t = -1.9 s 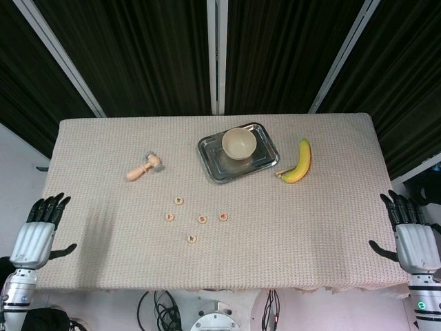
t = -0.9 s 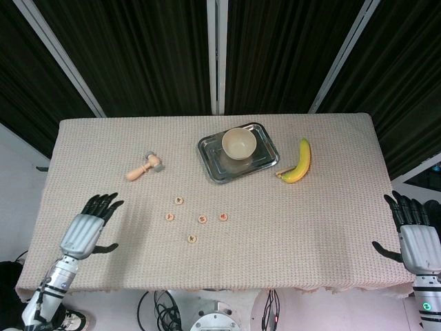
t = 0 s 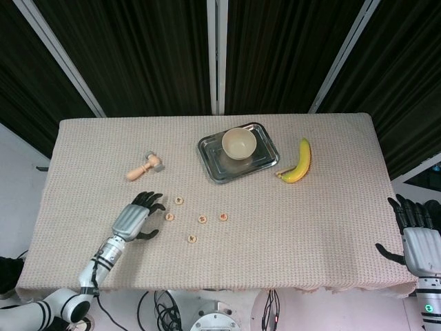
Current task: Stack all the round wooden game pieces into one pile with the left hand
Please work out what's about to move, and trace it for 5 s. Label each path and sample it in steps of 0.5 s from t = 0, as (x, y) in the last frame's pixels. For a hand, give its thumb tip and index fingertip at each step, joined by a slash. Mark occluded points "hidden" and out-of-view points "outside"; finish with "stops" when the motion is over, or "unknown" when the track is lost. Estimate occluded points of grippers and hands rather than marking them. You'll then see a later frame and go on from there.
round wooden piece with red character: (170, 217) (170, 217) (170, 217) (170, 218) (172, 213) (181, 202) (180, 201) (179, 200) (179, 200) hidden (179, 200)
left robot hand: (158, 230)/(165, 210) (163, 226)/(168, 211) (168, 224)/(171, 213) (170, 223)/(172, 214) (172, 219)/(175, 209) (181, 207)/(183, 198) (180, 206)/(182, 197) (179, 205)/(183, 196) (179, 211)/(185, 198) (178, 233)/(185, 218) (182, 251)/(190, 234)
right robot hand: (376, 244)/(388, 198) (377, 244)/(389, 198) (378, 245)/(390, 199) (380, 246)/(392, 200) (380, 245)/(392, 199) (379, 244)/(391, 199) (381, 244)/(393, 199) (382, 244)/(394, 199) (383, 243)/(396, 198) (383, 240)/(397, 196) (381, 238)/(395, 194)

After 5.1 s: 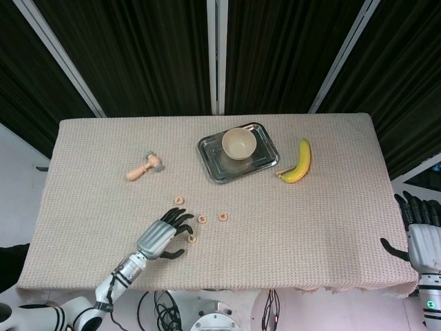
round wooden piece with black character: (192, 239) (192, 239) (192, 239) (190, 238) (184, 225) (175, 204) (178, 201) stops
left robot hand: (184, 250)/(192, 234) (187, 246)/(194, 231) (189, 245)/(194, 233) (188, 242)/(192, 233) (182, 229)/(186, 220) (173, 209)/(175, 200) (176, 205)/(178, 196) (177, 205)/(180, 197) (176, 202)/(180, 193) (179, 208)/(185, 196) (177, 208)/(185, 194)

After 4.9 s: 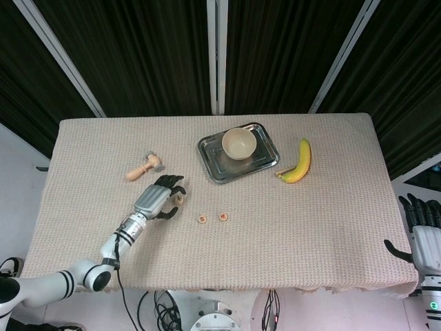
left robot hand: (177, 208)/(185, 194) (176, 209)/(184, 195) (176, 209)/(184, 196) (175, 208)/(182, 194) (175, 211)/(183, 195) (182, 219)/(192, 194) (192, 228)/(203, 204) (197, 228)/(205, 210) (199, 226)/(204, 213) (200, 224)/(203, 216) (200, 226)/(204, 218)

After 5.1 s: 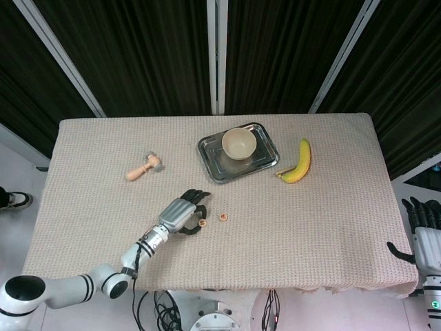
round wooden piece with red character: (203, 223) (202, 223) (191, 205) (180, 200) (178, 199) (178, 199) hidden (178, 199) stops
left robot hand: (201, 227)/(204, 219) (201, 227)/(204, 219) (189, 210)/(192, 201) (179, 205)/(181, 196) (178, 203)/(179, 195) (178, 205)/(183, 192) (200, 221)/(208, 204) (213, 225)/(221, 208) (218, 225)/(224, 210) (221, 224)/(225, 212) (221, 223)/(224, 214)

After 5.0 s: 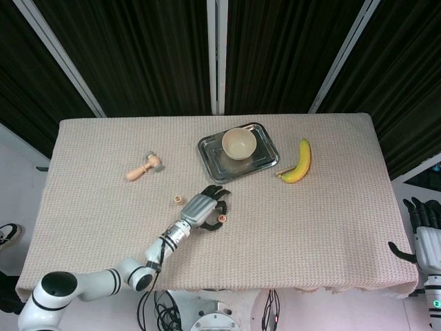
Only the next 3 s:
round wooden piece with red character: (222, 219) (217, 213) (193, 202) (182, 198) (179, 198) stops
left robot hand: (221, 223)/(224, 214) (216, 218)/(219, 209) (193, 208)/(195, 198) (182, 203)/(184, 194) (179, 203)/(181, 194) stops

